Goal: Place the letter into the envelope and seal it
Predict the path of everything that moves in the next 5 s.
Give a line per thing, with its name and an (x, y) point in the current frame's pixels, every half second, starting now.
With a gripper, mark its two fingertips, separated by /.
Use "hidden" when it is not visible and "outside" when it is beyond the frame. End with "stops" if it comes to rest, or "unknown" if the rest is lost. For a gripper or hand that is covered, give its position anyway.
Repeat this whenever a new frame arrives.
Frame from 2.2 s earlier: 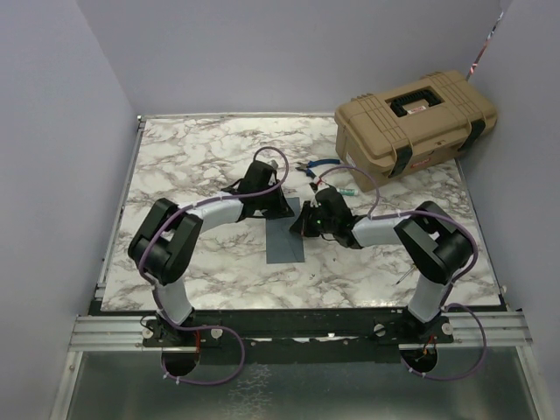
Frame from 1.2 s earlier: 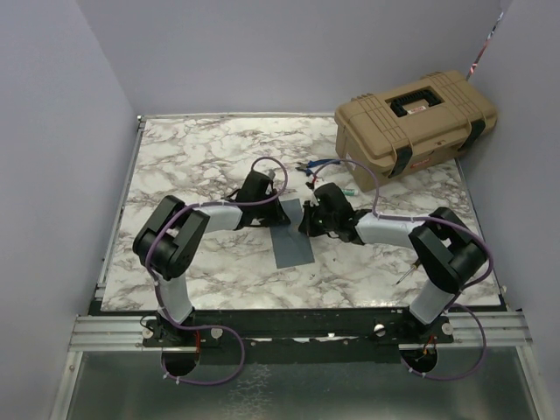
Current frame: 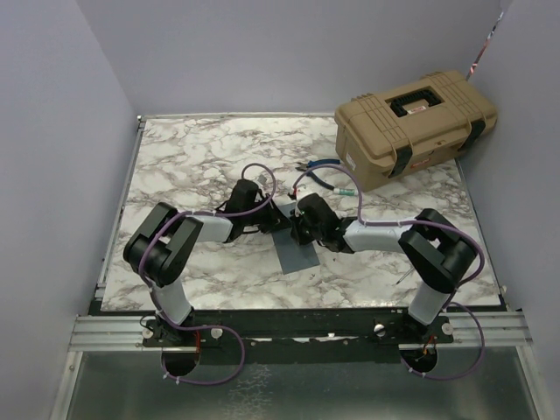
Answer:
robot's right gripper: (294, 233)/(294, 233) (294, 234)/(294, 234) (301, 241)/(302, 241) (304, 239)/(306, 238) (294, 230)/(295, 229) (292, 231)/(292, 231) (297, 239)/(298, 239) (308, 249)/(309, 248) (295, 233)/(296, 232) (294, 234)/(297, 233) (304, 241)/(308, 240)

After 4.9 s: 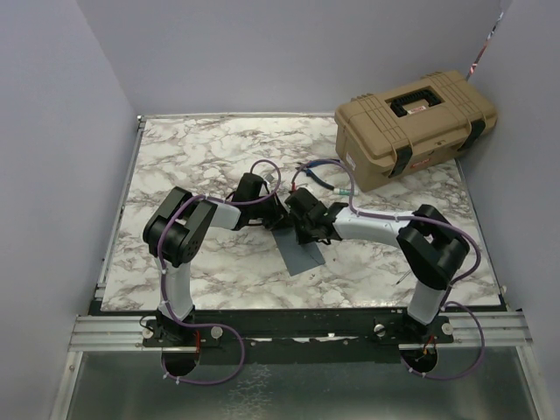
green and white glue stick: (346, 192) hidden hidden (346, 192) (346, 192) (342, 187) (338, 181) (320, 173) (295, 165) (292, 167) (290, 169)
robot's left gripper: (295, 224)/(295, 224) (295, 223)/(295, 223) (288, 218)/(295, 214) (260, 202)/(285, 196) (254, 193)/(278, 186) (251, 193)/(275, 185) (254, 182)/(278, 175) (277, 171)/(292, 172) (285, 167)/(291, 168) (291, 169)/(293, 168) (294, 172)/(294, 172)
robot's right gripper: (300, 238)/(304, 237) (314, 250)/(318, 249) (320, 210)/(327, 209) (338, 189)/(348, 184) (340, 194)/(347, 186) (342, 196)/(344, 193) (338, 185)/(340, 183) (303, 166)/(305, 164) (292, 160)/(292, 159) (288, 163)/(288, 163) (287, 165)/(287, 165)

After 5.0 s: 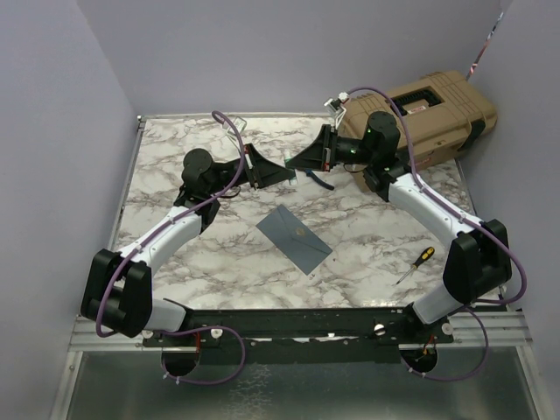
green and white glue stick: (290, 169) (287, 165) (287, 162) (286, 161) (283, 158) (279, 160) (277, 157) hidden (270, 152) (283, 142) (282, 143)
robot's left gripper: (294, 172)/(294, 172) (293, 171)/(293, 171) (291, 166)/(291, 165) (291, 165)/(291, 165) (289, 163)/(290, 162) (289, 162)/(290, 162) (279, 155)/(281, 153) (264, 160)/(267, 158) (280, 143)/(282, 143) (291, 141)/(292, 142) (291, 145)/(292, 146)
robot's right gripper: (287, 165)/(287, 165) (291, 174)/(296, 172) (292, 183)/(295, 182) (289, 176)/(291, 175) (287, 172)/(287, 171) (285, 177)/(286, 176) (276, 168)/(278, 167) (267, 174)/(286, 161) (285, 169)/(294, 163) (285, 165)/(285, 162) (282, 160)/(281, 158)

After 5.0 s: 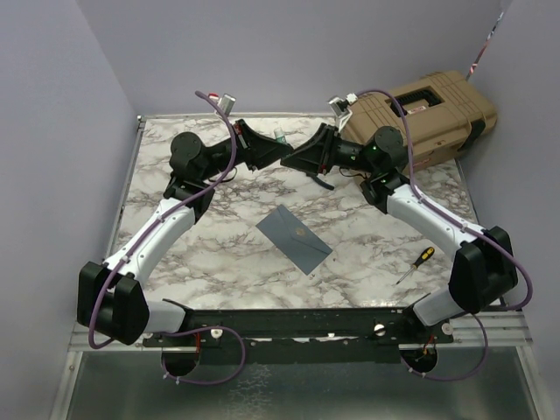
green and white glue stick: (283, 144) (274, 132) (263, 135) (259, 140) (277, 157) (279, 157) (277, 154) (277, 153) (276, 151) (275, 146) (264, 141)
robot's left gripper: (291, 145)/(292, 146) (282, 133)/(283, 133) (264, 135)/(267, 133) (263, 138)/(266, 137) (285, 154)/(286, 156) (287, 156)/(288, 159) (286, 153)/(287, 156) (285, 152)/(286, 155) (285, 151)/(286, 153) (285, 150)/(286, 153) (263, 131)/(266, 130)
robot's right gripper: (282, 161)/(281, 158) (274, 147)/(275, 147) (265, 143)/(267, 142) (270, 162)/(291, 146) (278, 188)/(286, 171) (276, 182)/(277, 177) (275, 181)/(275, 173) (274, 181)/(273, 169) (273, 176)/(273, 164) (272, 168)/(272, 166) (261, 143)/(265, 141)

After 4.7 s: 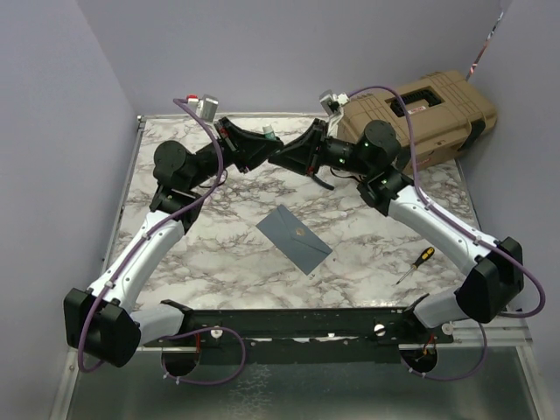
green and white glue stick: (272, 141) (258, 141) (242, 143) (249, 151) (255, 159) (260, 163) (278, 174) (295, 180) stops
robot's left gripper: (281, 140)/(282, 142) (260, 134)/(263, 132) (247, 143)/(250, 142) (257, 163)/(260, 163) (262, 162)/(265, 162) (265, 163)/(268, 163) (283, 180)/(285, 183) (296, 184)/(297, 188) stops
robot's right gripper: (270, 155)/(271, 153) (261, 144)/(265, 141) (280, 182)/(295, 171) (332, 213)/(352, 212) (337, 216)/(352, 216) (342, 213)/(345, 213) (318, 179)/(320, 179) (304, 171)/(306, 170) (306, 177)/(308, 177) stops

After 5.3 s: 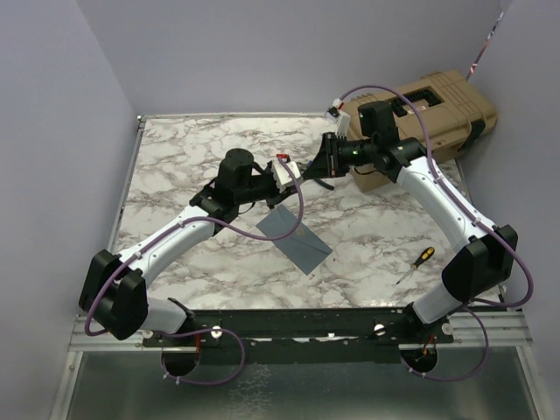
green and white glue stick: (299, 179) hidden hidden hidden hidden hidden hidden hidden (306, 176) hidden (322, 192)
robot's left gripper: (299, 184)/(301, 189) (300, 186)/(302, 190) (299, 192)/(301, 196) (302, 192)/(303, 197) (304, 196)/(305, 200) (306, 203)/(307, 207) (305, 202)/(306, 207) (306, 198)/(308, 202) (307, 185)/(310, 185) (307, 198)/(310, 196) (300, 197)/(315, 190)
robot's right gripper: (303, 177)/(304, 177) (303, 178)/(305, 178) (302, 185)/(304, 185) (303, 189)/(305, 189) (305, 196)/(307, 196) (305, 202)/(308, 202) (308, 198)/(311, 198) (313, 144)/(331, 149) (334, 167)/(353, 173) (342, 181)/(362, 187) (343, 189)/(367, 195)

